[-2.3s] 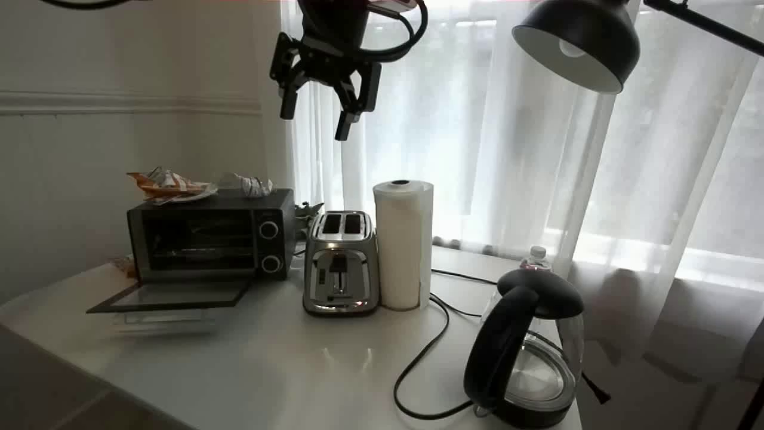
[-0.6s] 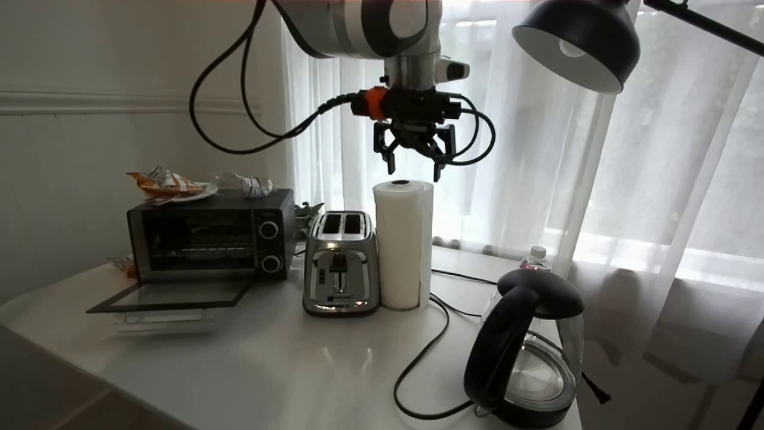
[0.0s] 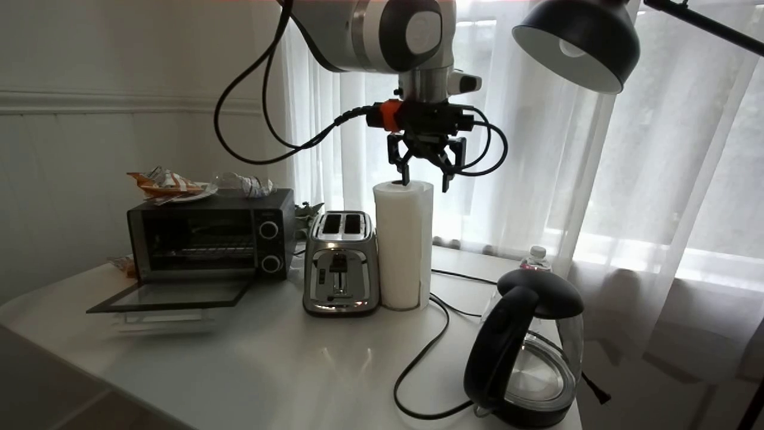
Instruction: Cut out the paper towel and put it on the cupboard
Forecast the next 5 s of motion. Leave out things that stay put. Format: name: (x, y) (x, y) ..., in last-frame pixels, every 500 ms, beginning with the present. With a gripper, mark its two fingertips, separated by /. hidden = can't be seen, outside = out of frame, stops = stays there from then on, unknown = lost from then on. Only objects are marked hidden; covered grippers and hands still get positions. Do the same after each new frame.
white paper towel sheet: (423, 244) (423, 244) (423, 244) (424, 244) (425, 245) (430, 245) (427, 250) (416, 256) (410, 261) (408, 264) (413, 268)
gripper: (445, 191)/(408, 185) (442, 191)/(415, 187) (441, 197)/(425, 195) (435, 200)/(418, 196) (433, 200)/(423, 198) (443, 202)/(442, 202) (443, 215)/(442, 215) (415, 236)/(414, 236) (399, 243)/(399, 243) (396, 244)/(395, 244) (402, 247)/(402, 247)

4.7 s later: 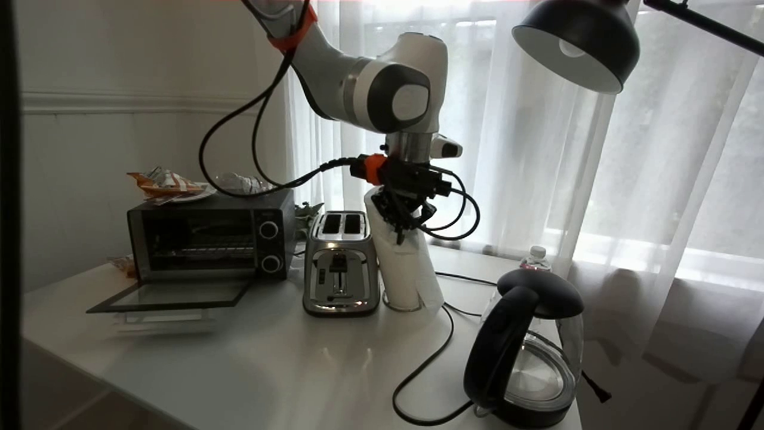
white paper towel sheet: (409, 265) (415, 271) (426, 284) (429, 293) (428, 300) (427, 304) (430, 298) (438, 282) (443, 270) (444, 265) (442, 257)
gripper: (399, 244)/(399, 244) (404, 267)/(404, 267) (418, 296)/(418, 296) (420, 315)/(420, 315) (418, 332)/(418, 332) (414, 344)/(413, 344) (418, 324)/(418, 324) (440, 267)/(440, 267) (450, 242)/(450, 242) (454, 222)/(453, 222) (458, 208)/(458, 207)

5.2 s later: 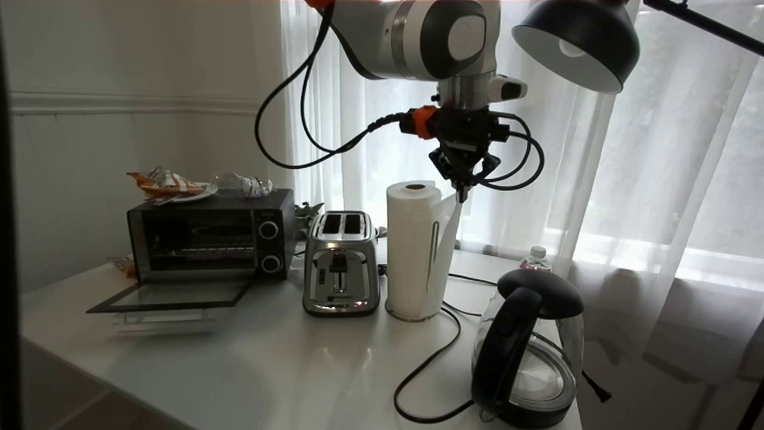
white paper towel sheet: (441, 253) (446, 255) (446, 266) (438, 285) (429, 294) (418, 296) (415, 299) (412, 302) (406, 306) stops
black power cord: (425, 364) (425, 364) (425, 364) (427, 366) (430, 371) (432, 376) stops
gripper: (463, 202)/(462, 202) (475, 204)/(474, 204) (478, 245)/(478, 245) (445, 280)/(444, 280) (408, 285)/(408, 285) (370, 291)/(370, 291) (363, 298)/(363, 298) (365, 297)/(365, 296) (356, 307)/(356, 306) (355, 321)/(354, 321) (355, 320)/(354, 320)

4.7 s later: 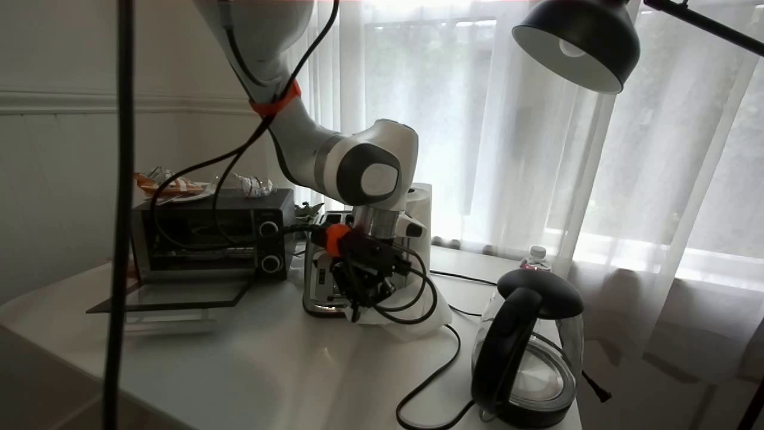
white paper towel sheet: (403, 311) (406, 308) (415, 302) (419, 306) (419, 306) (422, 316) (411, 332) (398, 348) (392, 366) (386, 384) (372, 407)
gripper: (354, 321)/(354, 321) (356, 313)/(356, 313) (379, 288)/(379, 288) (392, 300)/(392, 299) (393, 299)/(393, 299) (409, 314)/(409, 314) (394, 344)/(394, 344) (371, 374)/(370, 374) (364, 393)/(364, 393) (364, 413)/(364, 413) outside

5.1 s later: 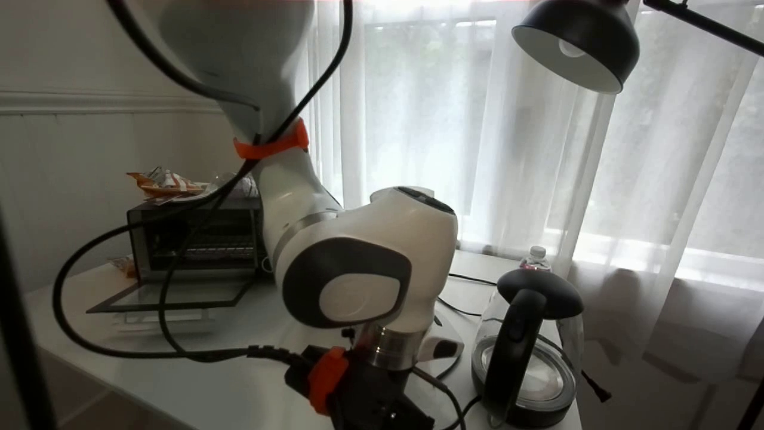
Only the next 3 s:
white paper towel sheet: (368, 412) (350, 406) (298, 387) (268, 371) (262, 361) (268, 362) (272, 364)
gripper: outside (332, 417)/(331, 417) (279, 403)/(278, 403) (290, 385)/(289, 385) (305, 375)/(298, 373) (370, 341)/(333, 339) (350, 330)/(293, 324)

